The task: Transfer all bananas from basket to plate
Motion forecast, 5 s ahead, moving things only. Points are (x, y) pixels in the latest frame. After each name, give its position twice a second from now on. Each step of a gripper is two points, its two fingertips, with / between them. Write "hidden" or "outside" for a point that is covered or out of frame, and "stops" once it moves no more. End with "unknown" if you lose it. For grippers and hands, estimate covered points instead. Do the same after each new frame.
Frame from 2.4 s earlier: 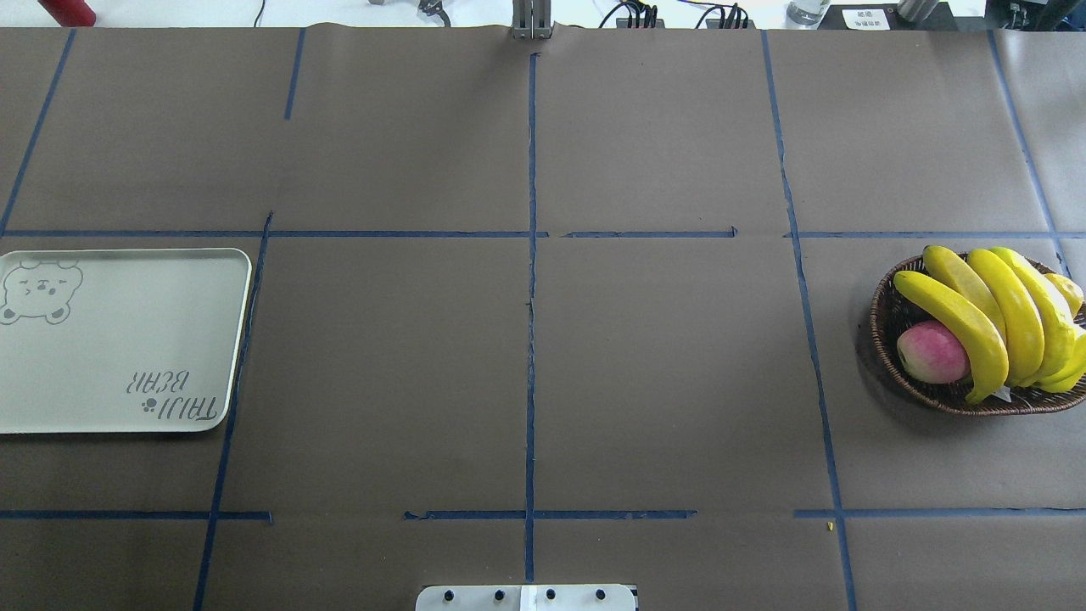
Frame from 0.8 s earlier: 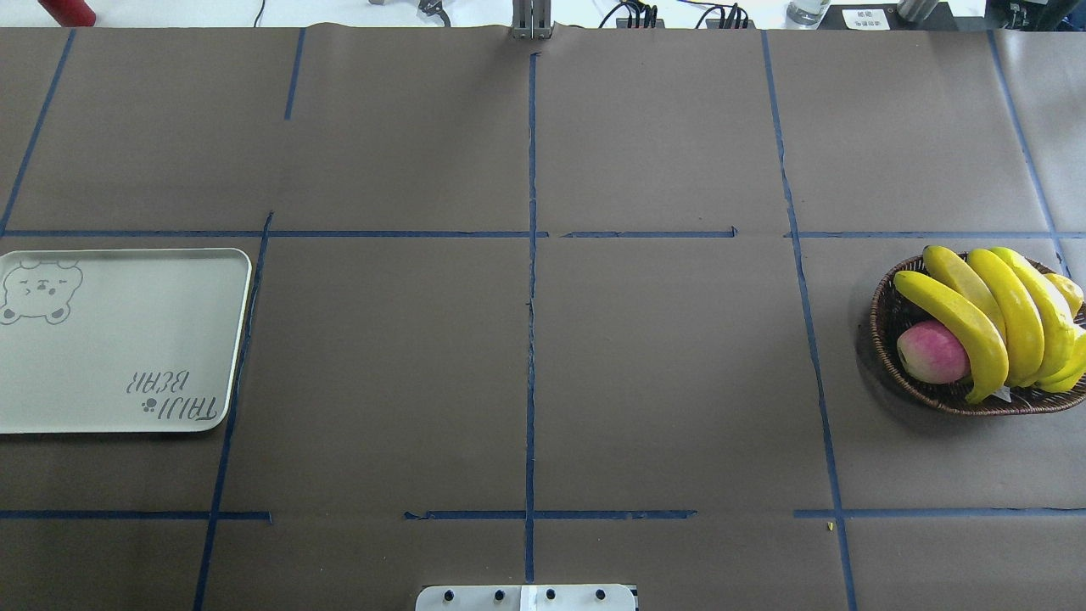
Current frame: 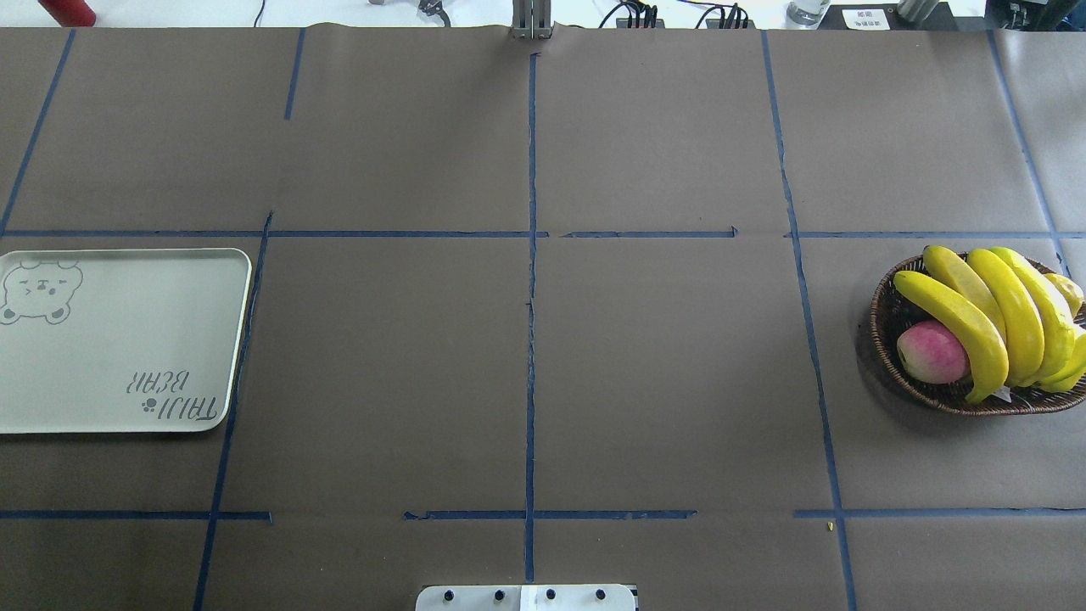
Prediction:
yellow banana: (962, 329) (962, 329) (962, 329) (962, 329) (962, 329) (962, 329) (961, 329) (972, 307) (957, 254) (873, 228) (723, 249)
robot's left gripper: outside outside outside outside outside outside outside outside outside outside outside/(11, 145)
robot's right gripper: outside outside (1026, 288)/(1084, 283) (986, 318)/(1045, 308) (963, 339)/(1021, 325) (957, 348)/(1014, 334) (965, 347)/(992, 340) (980, 322)/(1001, 316) (1005, 268)/(1027, 263) (839, 242)/(860, 245) (672, 271)/(695, 276)

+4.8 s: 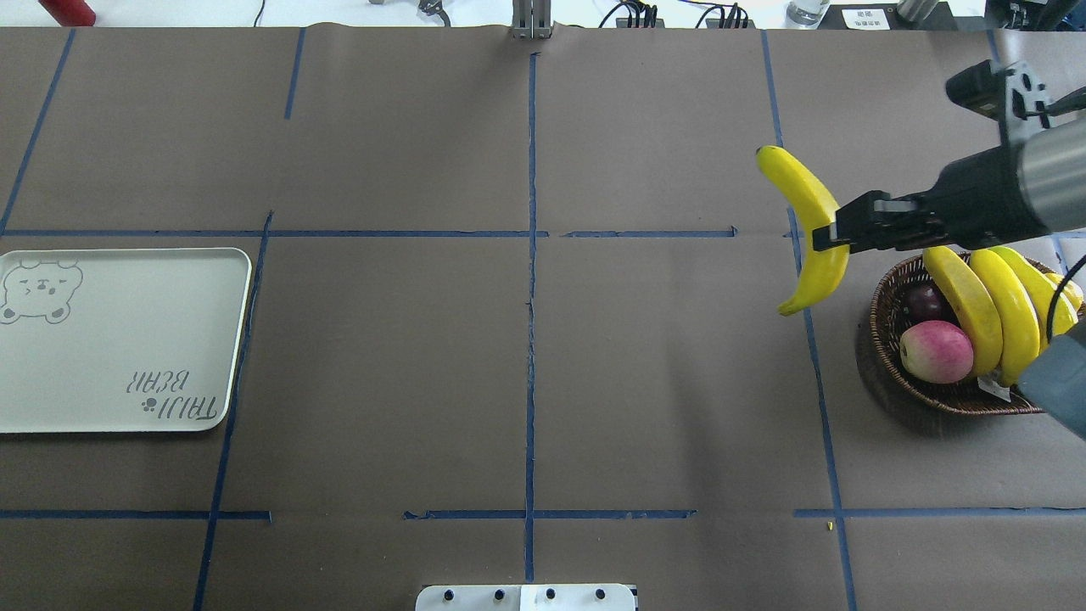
yellow banana: (813, 226) (631, 273) (570, 296) (515, 317) (507, 321) (505, 322) (507, 318) (494, 306) (404, 282) (247, 285) (78, 315)
robot's left gripper: outside (62, 173)/(111, 138) (265, 206)/(309, 154) (391, 239)/(435, 176) (456, 288)/(501, 229) (493, 304)/(535, 248) (512, 288)/(529, 266) (498, 271)/(513, 250) (389, 249)/(408, 236) (180, 275)/(202, 269) (42, 303)/(67, 298)
robot's right gripper: (748, 252)/(770, 256) (614, 294)/(637, 300) (542, 334)/(567, 337) (505, 348)/(531, 351) (498, 348)/(525, 351) (497, 347)/(524, 351) (493, 346)/(531, 351) (487, 341)/(559, 351) (516, 343)/(588, 353) (540, 347)/(609, 357) (548, 348)/(617, 358)

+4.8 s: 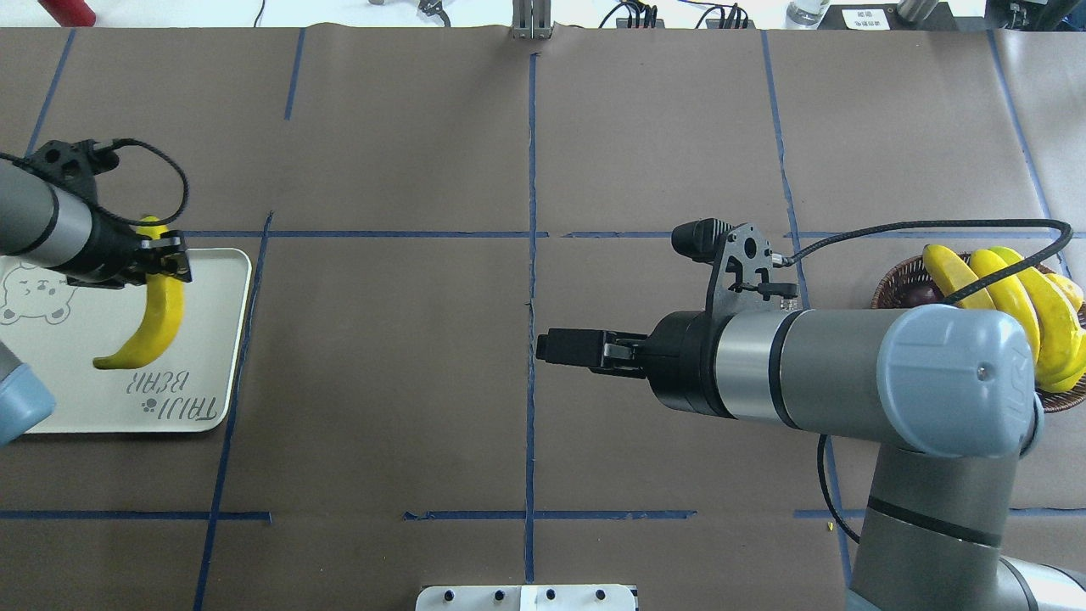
yellow banana: (151, 302) (25, 324) (10, 324) stops
robot's left gripper: (96, 296)/(120, 291) (22, 306)/(47, 301) (9, 304)/(35, 300) outside/(59, 282) (12, 276)/(83, 265) (71, 270)/(137, 250) (176, 278)/(236, 248) (226, 288)/(284, 257) (243, 296)/(301, 266) stops
robot's right gripper: (546, 348)/(615, 358) (549, 346)/(617, 356) (550, 342)/(618, 353) (579, 315)/(647, 327) (730, 266)/(797, 271) (904, 290)/(970, 282) (976, 319)/(1046, 315) (985, 332)/(1054, 331) (987, 333)/(1052, 334) (986, 324)/(1043, 324) (985, 318)/(1031, 318)

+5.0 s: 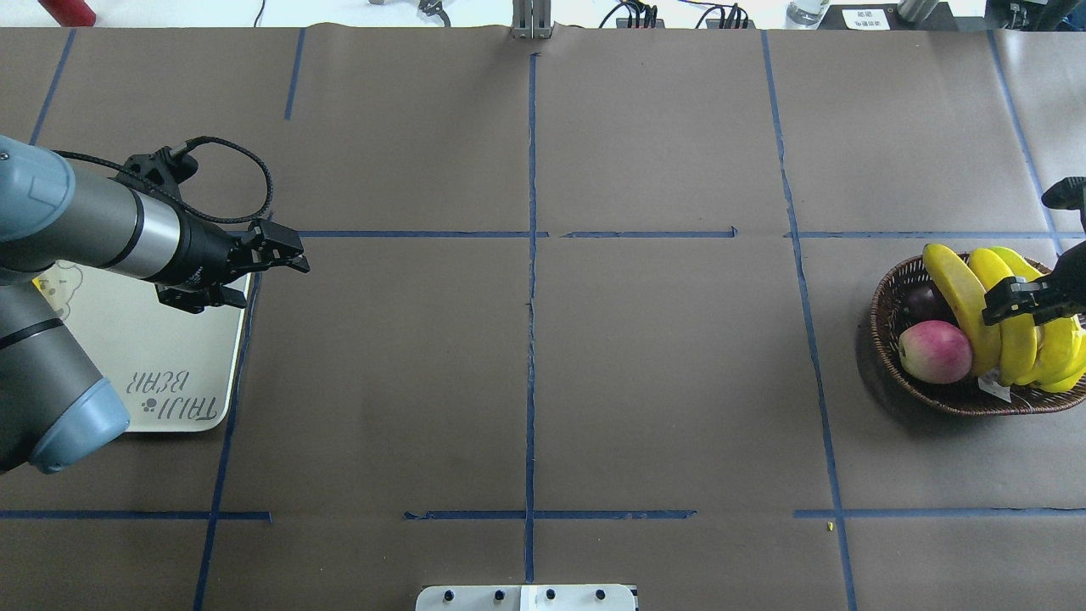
thick yellow banana: (1010, 314) (1010, 314) (1016, 314) (1023, 307) (1053, 271) (1033, 233) (985, 207) (878, 199) (659, 243) (575, 314) (526, 352)
robot's left gripper: (244, 297)/(302, 266) (246, 297)/(303, 264) (247, 296)/(305, 264) (248, 296)/(305, 264) (248, 296)/(305, 264) (249, 295)/(306, 263) (299, 279)/(355, 243) (374, 273)/(427, 225) (398, 264)/(446, 208) (428, 254)/(470, 187) (477, 280)/(523, 214)
robot's right gripper: (985, 318)/(1031, 318) (992, 319)/(1037, 319) (999, 319)/(1039, 319) (1008, 315)/(1039, 315) (1048, 275)/(1077, 275) (1031, 240)/(1057, 242) (974, 199)/(994, 203) (823, 173)/(847, 182) (639, 250)/(667, 261) (547, 344)/(576, 351) (514, 372)/(544, 378)

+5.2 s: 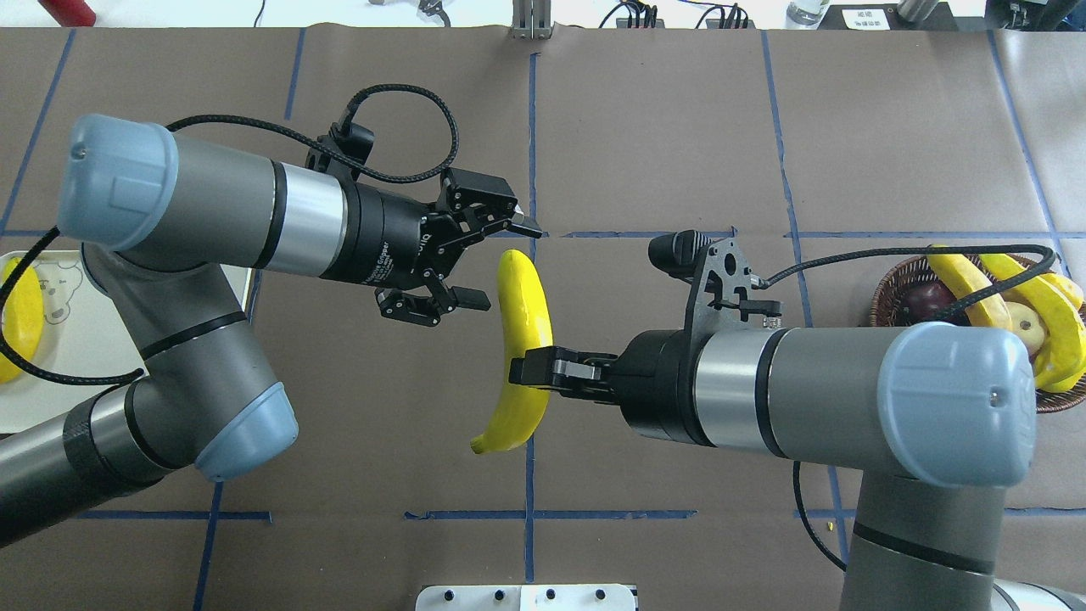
thick yellow banana: (521, 353) (521, 355) (522, 357) (524, 360) (461, 333) (392, 304) (294, 295) (149, 315) (63, 325) stops
robot's left gripper: (486, 297)/(533, 232) (501, 316)/(544, 261) (509, 321)/(549, 271) (521, 311)/(541, 287) (513, 298)/(532, 273) (434, 248)/(454, 228) (272, 247)/(295, 235) (101, 286)/(127, 276) (53, 281)/(79, 271) (35, 281)/(86, 262) (50, 265)/(114, 241)
robot's right gripper: (513, 372)/(542, 378) (513, 371)/(542, 377) (513, 370)/(543, 376) (513, 367)/(545, 373) (505, 359)/(576, 375) (537, 361)/(608, 377) (601, 349)/(669, 364) (629, 336)/(698, 350) (642, 326)/(710, 340) (655, 311)/(725, 326) (761, 276)/(834, 279)

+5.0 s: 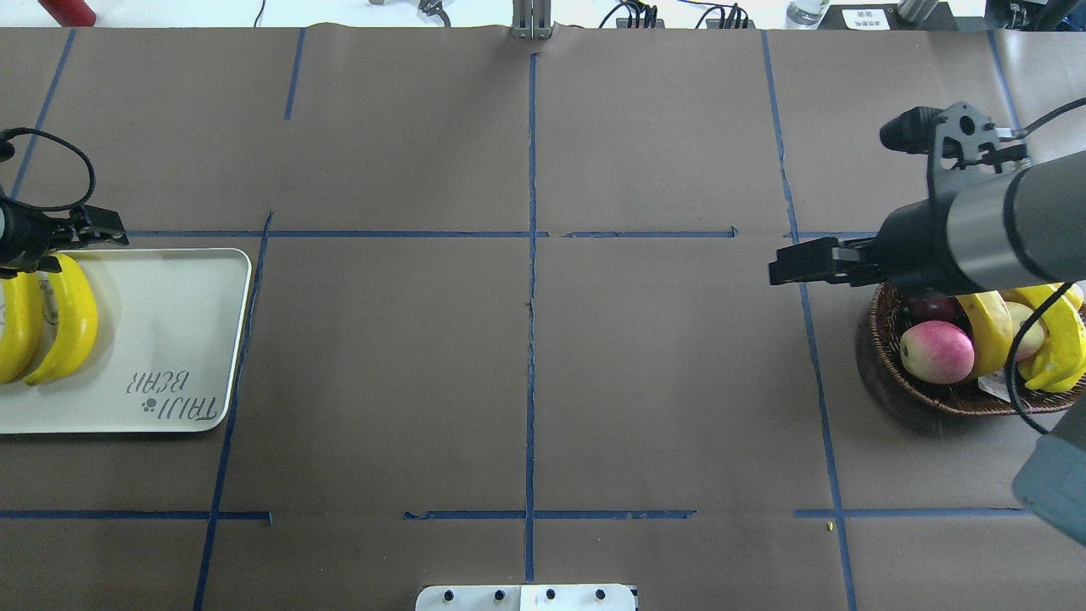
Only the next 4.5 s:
slender yellow banana: (1047, 316) (1047, 316) (1047, 316) (1047, 316) (1047, 316) (1047, 316) (1047, 310) (1060, 268) (1064, 201) (884, 177)
robot's left gripper: (53, 263)/(116, 239) (96, 250)/(157, 224) (206, 255)/(260, 220) (242, 267)/(296, 229) (243, 269)/(297, 232) (240, 271)/(294, 234) (239, 272)/(293, 235) (239, 272)/(292, 235) (247, 269)/(301, 232) (321, 250)/(371, 204)
robot's right gripper: (773, 275)/(846, 276) (1000, 279)/(1065, 270) (1077, 331)/outside (1076, 339)/outside (1060, 325)/outside (1045, 338)/outside (1047, 341)/(1072, 342) (1084, 300)/outside (1056, 236)/(1075, 232) (859, 209)/(879, 213)

